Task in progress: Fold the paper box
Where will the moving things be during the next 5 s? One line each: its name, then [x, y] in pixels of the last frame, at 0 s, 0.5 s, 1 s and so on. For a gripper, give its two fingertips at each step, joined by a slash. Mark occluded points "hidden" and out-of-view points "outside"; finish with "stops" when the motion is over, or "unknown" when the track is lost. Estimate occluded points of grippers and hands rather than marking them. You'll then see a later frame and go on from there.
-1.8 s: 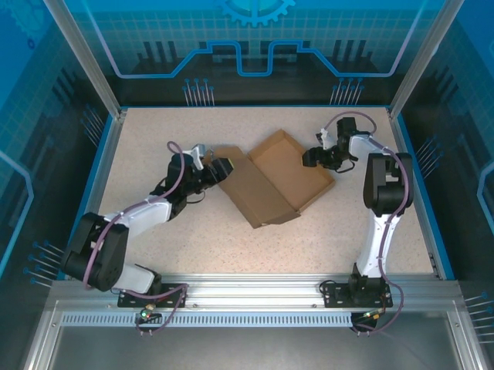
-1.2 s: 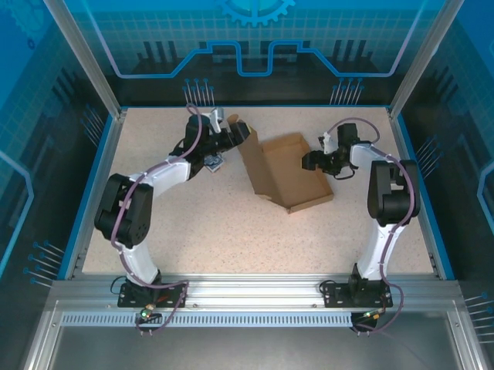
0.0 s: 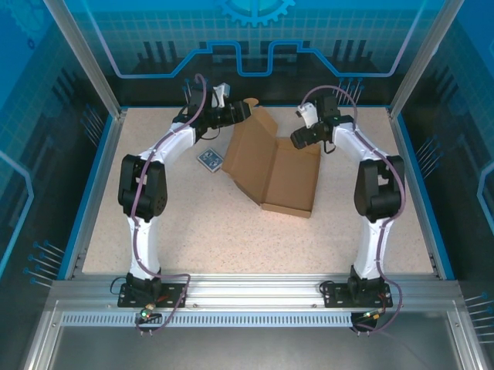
brown cardboard box: [271, 162] [270, 162] [267, 163] [270, 152] [275, 148] stops
robot's left gripper: [235, 116]/[249, 111] [235, 116]/[249, 111] [235, 116]/[249, 111] [218, 111]/[234, 108] [186, 140]/[203, 134] [197, 158]/[215, 153] [197, 168]/[215, 162] [202, 163]/[220, 159] [206, 158]/[226, 157] [207, 159]/[224, 159] [194, 162]/[210, 161]
robot's right gripper: [296, 140]/[314, 130] [295, 147]/[305, 139] [300, 149]/[304, 146] [315, 166]/[317, 164] [318, 170]/[321, 170] stops

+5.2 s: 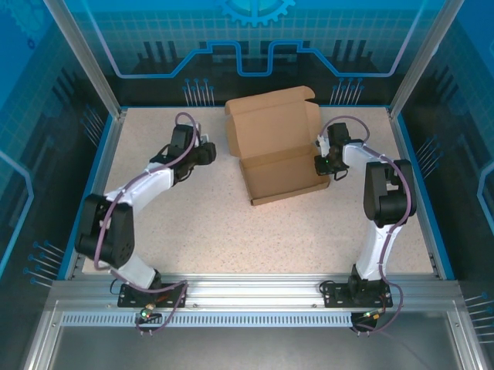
blue deck of playing cards: [204, 148] [236, 157] [267, 167] [281, 171] [282, 172] [279, 172] [279, 172] [279, 172] [279, 172] [274, 177] [270, 181]
robot's left gripper: [193, 151]/[210, 150] [263, 156]/[276, 166] [273, 162]/[282, 174] [275, 165]/[282, 178] [276, 164]/[283, 178] [275, 157]/[286, 173] [223, 130]/[243, 137] [224, 126]/[236, 126] [232, 125]/[234, 126] [235, 125]/[236, 125] [237, 124]/[238, 125]
robot's right gripper: [319, 170]/[322, 170] [319, 170]/[322, 170] [320, 170]/[323, 170] [320, 170]/[323, 170] [320, 170]/[323, 170] [320, 170]/[323, 170] [320, 170]/[323, 170] [320, 170]/[323, 170] [320, 170]/[323, 170] [319, 160]/[330, 159] [321, 140]/[331, 138]

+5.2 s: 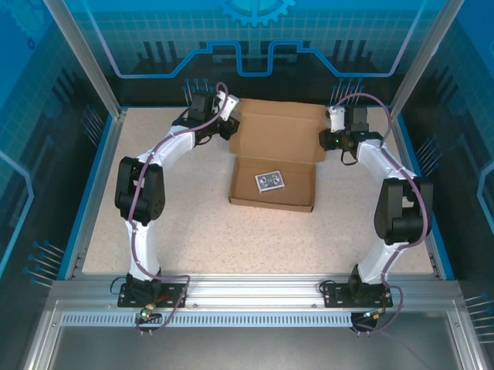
brown cardboard box: [276, 155] [274, 143] [275, 142] [274, 137] [275, 138] [277, 146] [279, 153] [281, 157] [284, 162] [286, 167] [288, 172]
blue deck of playing cards: [269, 181] [270, 169] [272, 167] [272, 161] [272, 161] [271, 165] [273, 169] [275, 172] [277, 173] [279, 176] [280, 179]
robot's left gripper: [237, 124]/[238, 124] [232, 117]/[235, 118] [230, 120]/[233, 121] [229, 118]/[229, 118] [230, 122]/[231, 122] [233, 133]/[233, 133] [236, 143]/[236, 143] [239, 145]/[239, 145] [243, 152]/[243, 152] [243, 158]/[243, 158] [245, 165]/[245, 165]
robot's right gripper: [322, 138]/[325, 137] [316, 123]/[316, 123] [314, 120]/[314, 120] [313, 115]/[313, 115] [311, 114]/[311, 114] [310, 124]/[310, 124] [312, 130]/[312, 130] [314, 133]/[314, 133] [316, 137]/[316, 137] [318, 145]/[318, 145] [320, 152]/[320, 152]

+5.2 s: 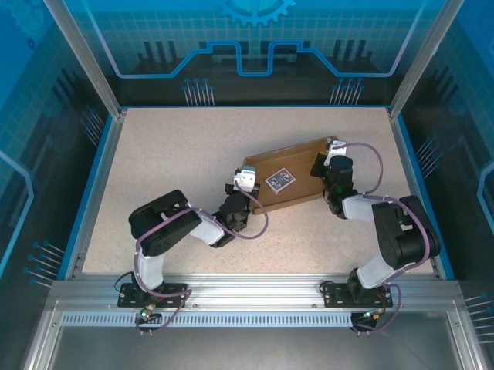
robot's left gripper: [246, 167]/[246, 167] [245, 170]/[245, 170] [247, 171]/[247, 171] [247, 171]/[247, 171] [247, 171]/[247, 171] [247, 171]/[247, 171] [246, 177]/[251, 179] [236, 181]/[249, 185] [226, 186]/[240, 191] [215, 182]/[226, 182] [231, 176]/[241, 175]
robot's right gripper: [321, 154]/[321, 154] [320, 162]/[322, 163] [319, 166]/[327, 166] [329, 144]/[344, 145] [310, 127]/[326, 124] [304, 143]/[318, 139] [303, 148]/[318, 144] stops

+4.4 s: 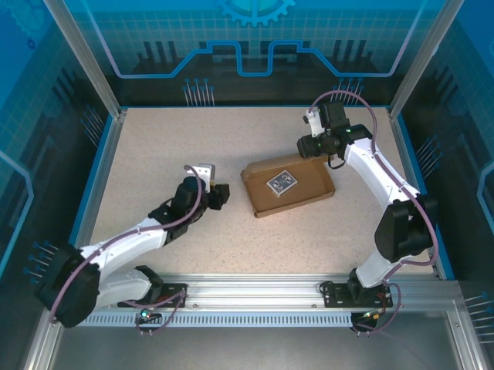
brown cardboard box: [289, 182] [290, 182] [292, 182] [293, 183] [296, 188] [298, 191] [299, 186] [299, 187] [297, 192] [297, 190] [297, 187]
blue deck of playing cards: [282, 183] [283, 183] [284, 183] [285, 183] [290, 189] [292, 194] stops
robot's left gripper: [214, 184]/[226, 186] [229, 175]/[239, 174] [235, 178]/[245, 177] [237, 178]/[247, 177] [239, 178]/[249, 177] [243, 178]/[253, 176] [242, 178]/[253, 176] [237, 176]/[248, 175] [238, 172]/[252, 176] [248, 162]/[259, 169] [254, 160]/[257, 163]
robot's right gripper: [303, 148]/[316, 144] [303, 148]/[316, 144] [302, 148]/[316, 144] [301, 149]/[314, 145] [297, 152]/[310, 147] [296, 154]/[308, 149] [301, 137]/[318, 129] [305, 144]/[326, 132] [328, 163]/[353, 158] [326, 169]/[350, 163] [324, 170]/[347, 164]

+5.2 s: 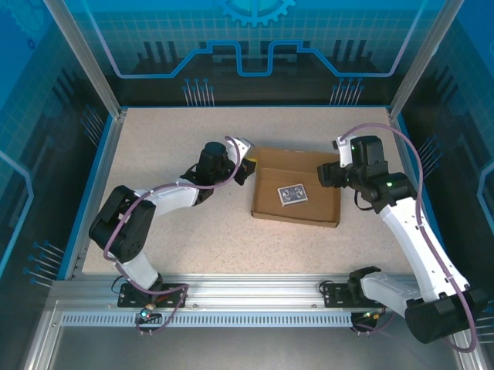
brown cardboard box: [297, 187] [283, 179] [274, 171] [274, 170] [274, 169] [274, 166] [276, 175] [277, 182] stops
blue deck of playing cards: [293, 194] [278, 189] [269, 183] [268, 183] [268, 180] [267, 174] [269, 180] [270, 184] stops
robot's left gripper: [254, 160]/[256, 162] [237, 154]/[238, 155] [228, 150]/[229, 151] [228, 150]/[229, 151] [229, 149]/[230, 149] [231, 148]/[231, 148] [233, 162]/[234, 162] [231, 178]/[236, 178] [225, 176]/[240, 177] [217, 163]/[234, 166] [252, 131]/[267, 138]
robot's right gripper: [323, 170]/[346, 165] [319, 158]/[341, 151] [321, 154]/[340, 148] [318, 148]/[326, 145] [318, 147]/[318, 147] [315, 144]/[316, 144] [315, 153]/[315, 153] [319, 162]/[319, 162] stops

